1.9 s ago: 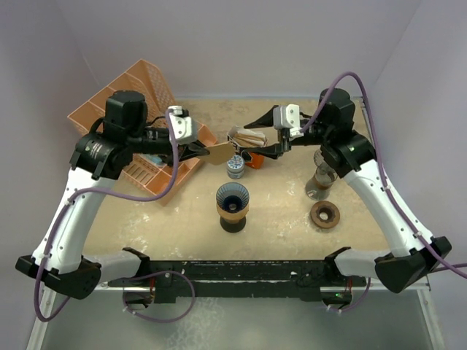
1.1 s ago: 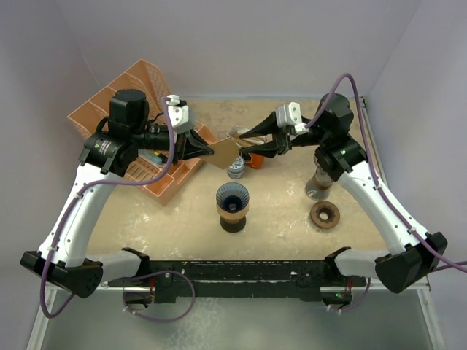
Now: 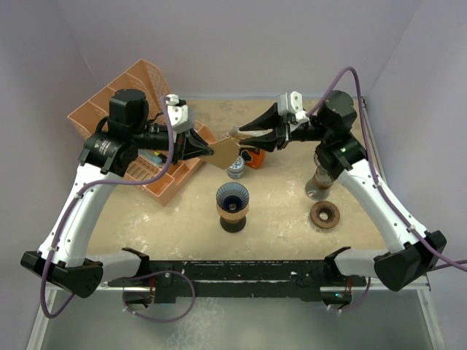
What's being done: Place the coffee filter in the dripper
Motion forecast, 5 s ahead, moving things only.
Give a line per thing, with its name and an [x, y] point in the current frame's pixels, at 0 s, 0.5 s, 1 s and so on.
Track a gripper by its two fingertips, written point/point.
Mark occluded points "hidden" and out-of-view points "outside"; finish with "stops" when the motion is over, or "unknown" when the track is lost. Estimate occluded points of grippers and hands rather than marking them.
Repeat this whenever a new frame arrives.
brown paper coffee filter: [222, 153] [222, 153] [222, 153] [223, 150] [224, 144] [225, 141] [233, 136] [247, 165] [246, 184] [244, 191] [237, 194]
robot's left gripper: [214, 150]/[214, 151] [214, 150]/[214, 151] [214, 149]/[214, 150] [215, 147]/[215, 148] [217, 136]/[217, 138] [217, 135]/[217, 136] [211, 138]/[214, 152] [186, 120]/[195, 139] [185, 124]/[193, 143] [187, 128]/[194, 148] [190, 135]/[197, 155]
robot's right gripper: [240, 140]/[239, 129] [238, 143]/[237, 131] [238, 146]/[237, 133] [236, 143]/[235, 133] [234, 146]/[233, 142] [233, 143]/[233, 142] [241, 132]/[241, 132] [256, 161]/[256, 161] [253, 181]/[253, 180] [248, 186]/[248, 186] [239, 187]/[239, 182]

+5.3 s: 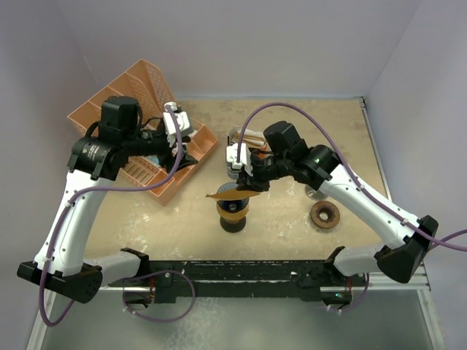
robot's left gripper: [192, 140]/[198, 160] [203, 161]/[206, 183] [217, 178]/[214, 199] [230, 184]/[224, 205] [232, 189]/[226, 206] [234, 200]/[228, 216] [235, 207]/[229, 223] [237, 209]/[231, 225] [237, 209]/[232, 225] [235, 202]/[229, 222] [232, 199]/[225, 218]
robot's right gripper: [236, 188]/[236, 183] [234, 184]/[233, 180] [236, 183]/[235, 179] [236, 184]/[235, 180] [237, 183]/[236, 179] [237, 180]/[237, 172] [238, 186]/[237, 174] [239, 191]/[237, 176] [238, 192]/[237, 176] [237, 192]/[235, 174] [238, 189]/[236, 171]

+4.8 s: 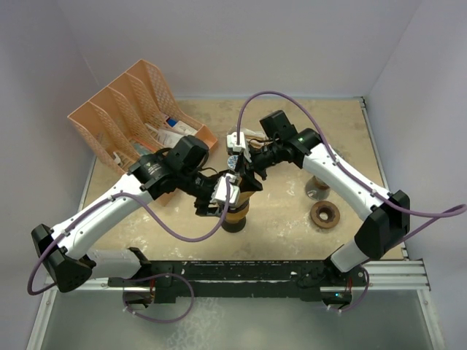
robot's left gripper: [234, 196]/[227, 217] [232, 204]/[225, 221] [231, 209]/[225, 225] [232, 210]/[225, 226] [233, 206]/[226, 224] [234, 202]/[225, 224] [236, 188]/[228, 213] [223, 157]/[224, 182] [196, 123]/[213, 145] [181, 121]/[205, 141] [180, 119]/[204, 138]
robot's right gripper: [237, 191]/[235, 171] [238, 189]/[237, 171] [236, 192]/[235, 175] [236, 194]/[235, 176] [235, 195]/[233, 174] [234, 191]/[233, 167] [242, 176]/[243, 150] [279, 138]/[294, 115] [313, 134]/[334, 120] [324, 155]/[340, 143] [327, 171]/[336, 163]

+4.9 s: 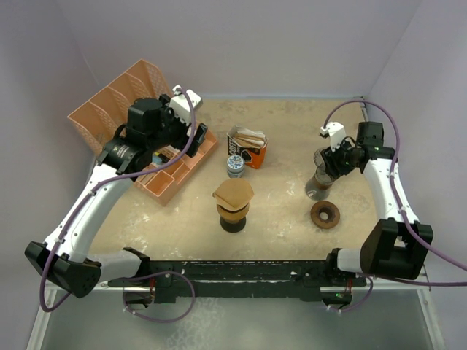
glass carafe: [320, 182] [320, 182] [313, 183] [293, 184] [293, 184] [293, 184] [293, 184] [293, 184] [294, 185] [299, 187] [299, 187]
wooden ring: [325, 214] [325, 214] [325, 214] [325, 214] [325, 214] [325, 214] [325, 214] [325, 214] [325, 214] [325, 213] [327, 203]
robot's right gripper: [327, 171]/[336, 163] [327, 173]/[332, 168] [321, 169]/[321, 169] [299, 169]/[300, 169] [302, 170]/[310, 160] [323, 192]/[335, 178] [327, 204]/[336, 188] [325, 211]/[332, 194] [323, 210]/[329, 195] [325, 208]/[327, 201] [327, 199]/[330, 191]

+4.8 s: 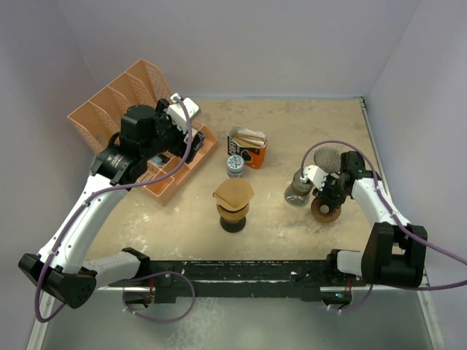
glass carafe: [299, 187] [299, 187] [299, 187] [299, 187] [299, 187] [299, 187] [299, 187] [296, 188] [286, 189] [282, 190] [282, 190]
wooden ring: [325, 209] [331, 192] [325, 184] [314, 181] [307, 178] [307, 178] [305, 178] [300, 179] [288, 181] [285, 180] [284, 180]
robot's left gripper: [179, 121]/[203, 143] [178, 120]/[202, 141] [172, 118]/[199, 135] stops
robot's right gripper: [326, 203]/[329, 195] [333, 185]/[337, 177] [329, 166]/[333, 158] [309, 170]/[313, 163] [308, 172]/[312, 165] [307, 173]/[312, 163] [303, 173]/[309, 163] [296, 176]/[303, 164] [283, 177]/[290, 164] [279, 179]/[288, 162] [287, 157]/[303, 138]

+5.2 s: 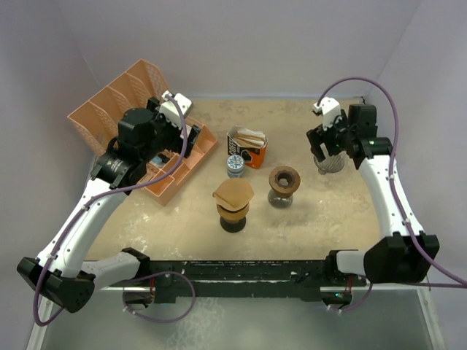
clear ribbed glass dripper: [328, 160] [328, 160] [328, 160] [328, 158] [328, 157] [322, 143] [302, 149] [294, 151] [291, 153] [291, 154] [293, 160]
robot's left gripper: [170, 117]/[197, 135] [173, 118]/[199, 136] [174, 118]/[200, 137] [175, 119]/[200, 138] [183, 114]/[207, 134] [214, 112]/[233, 137] [261, 130]/[264, 160] [285, 159]/[273, 180] [280, 162]/[272, 173] [282, 167]/[281, 168] [286, 175]/[285, 176]
robot's right gripper: [312, 150]/[332, 136] [342, 158]/[359, 150] [335, 164]/[346, 158] [335, 160]/[338, 158] [337, 150]/[337, 150] [341, 128]/[341, 128] [313, 137]/[314, 137] [299, 141]/[300, 141] [296, 142]/[296, 142] [296, 143]/[297, 143] [296, 150]/[297, 149]

